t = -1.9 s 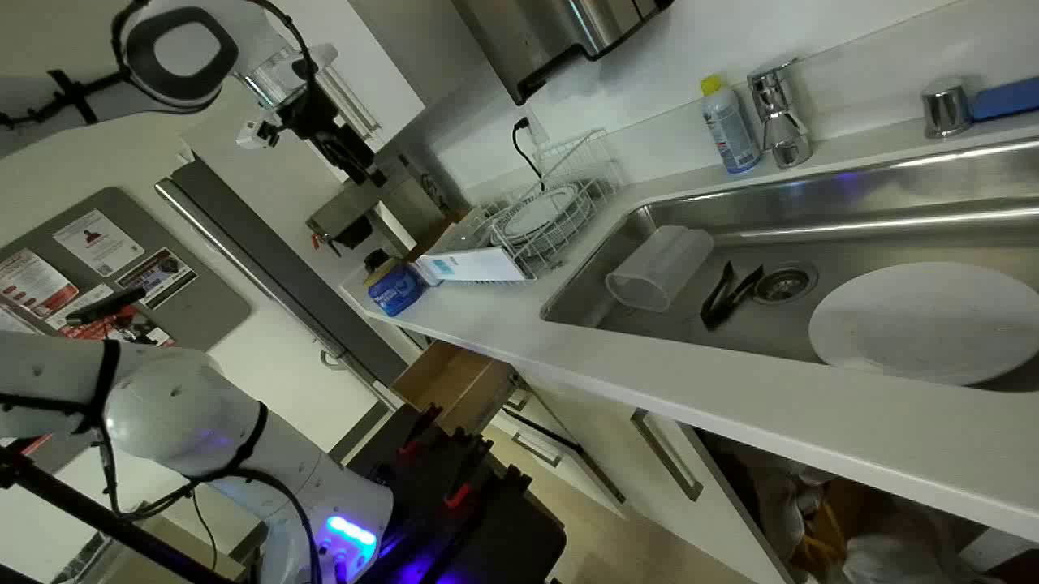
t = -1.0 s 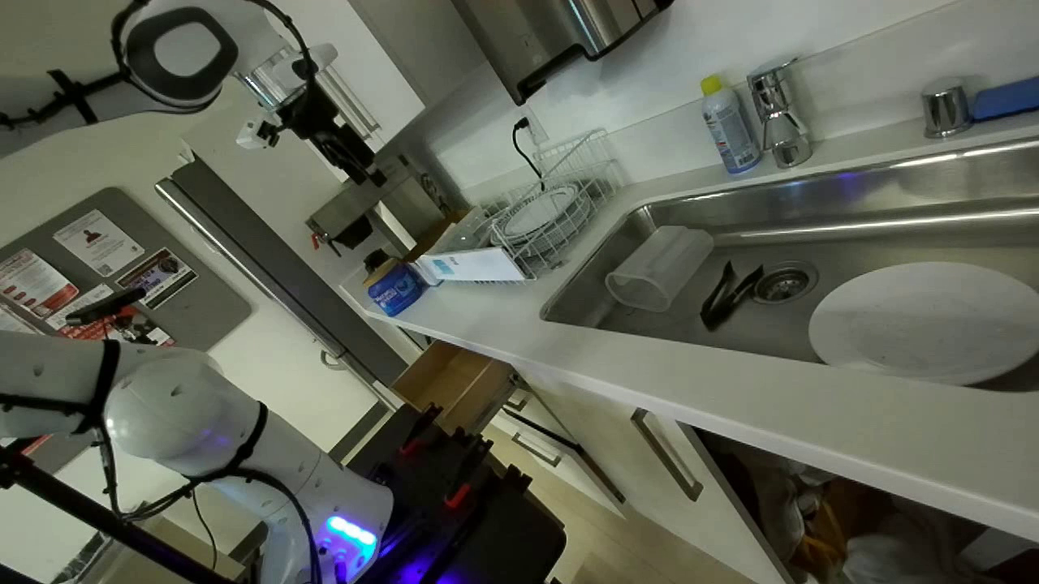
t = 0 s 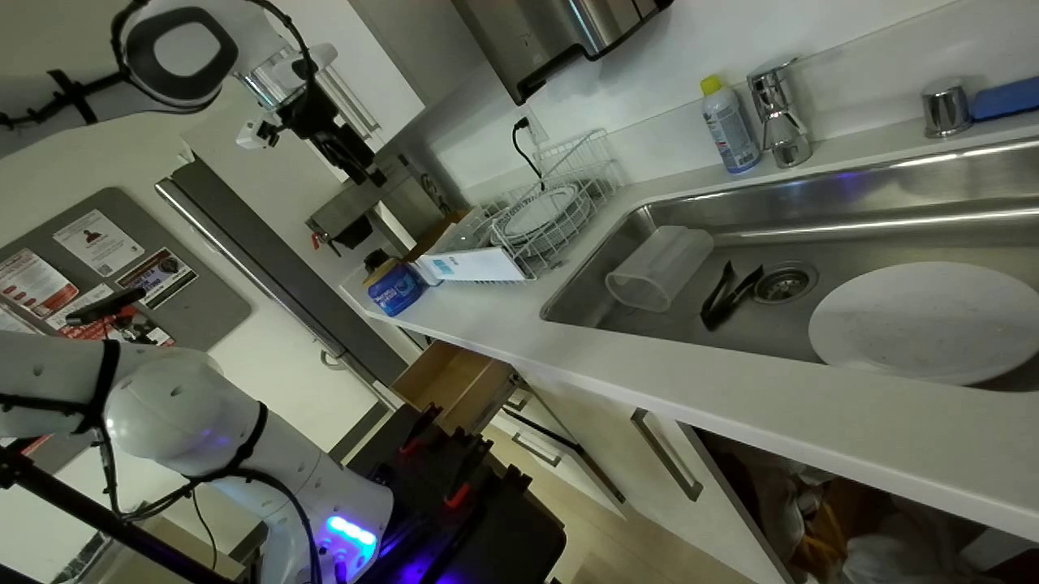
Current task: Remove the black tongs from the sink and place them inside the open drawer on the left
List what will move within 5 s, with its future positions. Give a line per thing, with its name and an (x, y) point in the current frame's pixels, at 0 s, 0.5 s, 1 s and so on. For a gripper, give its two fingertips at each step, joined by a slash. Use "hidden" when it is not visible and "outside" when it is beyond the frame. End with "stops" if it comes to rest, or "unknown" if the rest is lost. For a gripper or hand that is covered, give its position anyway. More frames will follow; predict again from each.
gripper: (383, 183)/(364, 182) (392, 182)/(372, 182) (489, 183)/(465, 187) (549, 203)/(522, 208) (556, 196)/(530, 201) (621, 238)/(591, 239) (684, 271)/(650, 268) (698, 276)/(664, 272) (722, 283)/(690, 276) (740, 296)/(710, 285) (754, 295)/(725, 282)

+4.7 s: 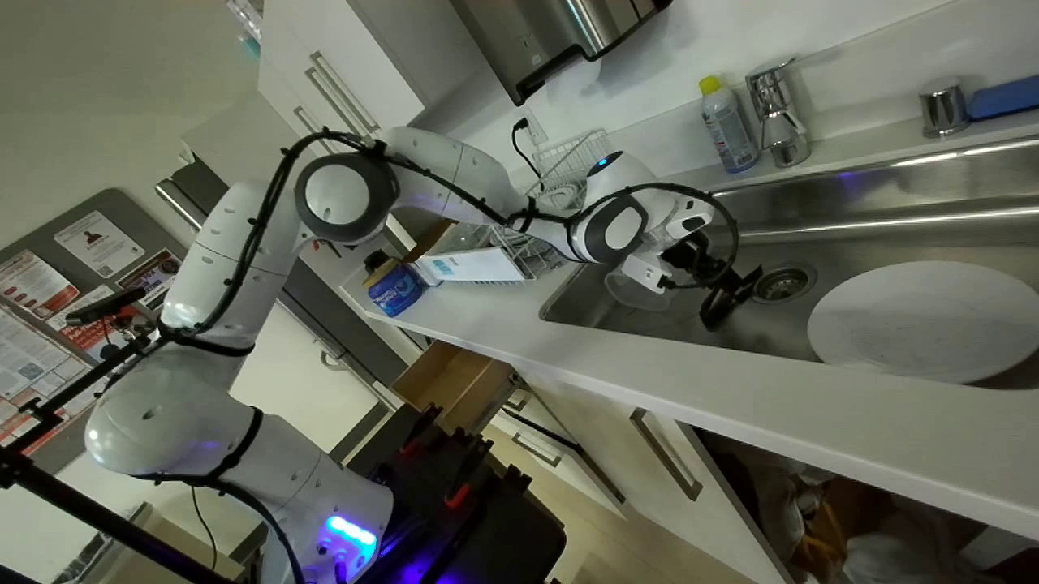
black tongs: (729, 297) (739, 295) (750, 292) (760, 290) (760, 290) (759, 290) (750, 283) (746, 270) (744, 255) (716, 215) (669, 187)
gripper: (744, 298)/(716, 286) (759, 292)/(731, 278) (766, 286)/(753, 279) (767, 280)/(753, 272) (765, 266)/(738, 252) (753, 287)/(726, 269) (751, 288)/(735, 277) (743, 285)/(742, 284) (740, 268)/(739, 268) (712, 222)/(711, 222) (661, 200)/(660, 200)

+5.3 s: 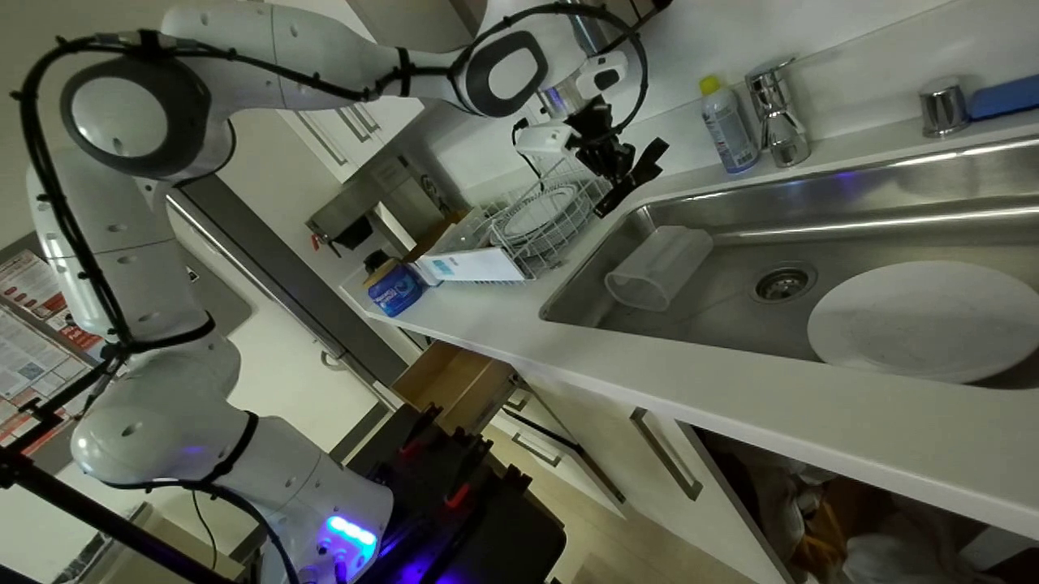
black tongs: (633, 177) (624, 180) (535, 156) (457, 148) (412, 172) (367, 196) (321, 237) (313, 286) (332, 318) (351, 332) (371, 347)
gripper: (626, 192)/(625, 192) (619, 196)/(618, 196) (544, 161)/(543, 161) (429, 164)/(428, 164) (379, 192)/(378, 192) (366, 204)/(365, 203) (308, 254)/(306, 254) (315, 310)/(314, 311) (339, 349)/(337, 350) (347, 353)/(346, 353) (379, 360)/(379, 360)

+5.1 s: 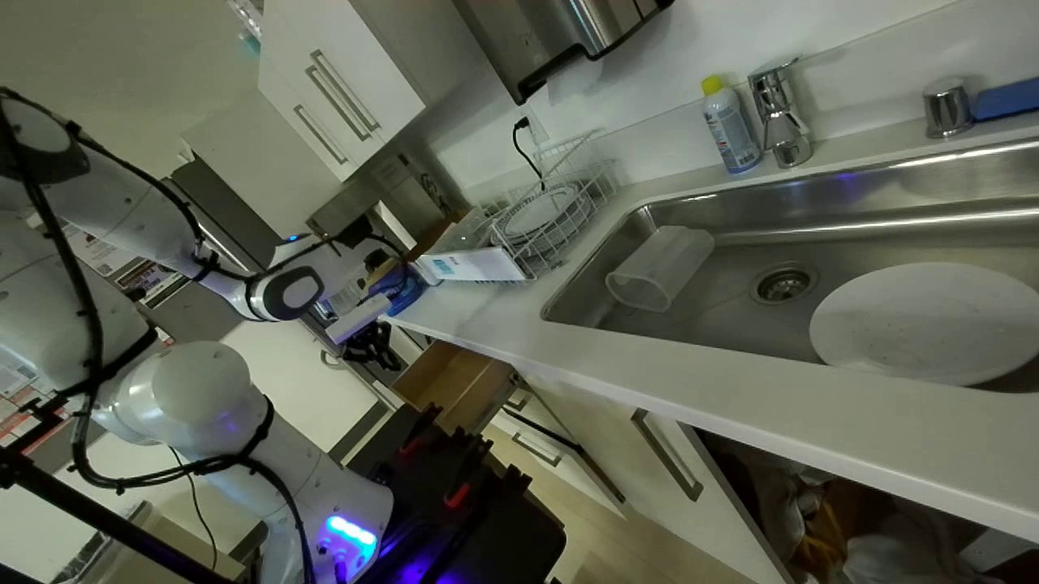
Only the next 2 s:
black tongs: (377, 352) (403, 376) (428, 383) (432, 386) (437, 389)
gripper: (386, 366)/(385, 366) (411, 391)/(410, 392) (438, 390)/(437, 391) (443, 384)/(436, 392) (444, 367)/(426, 388)

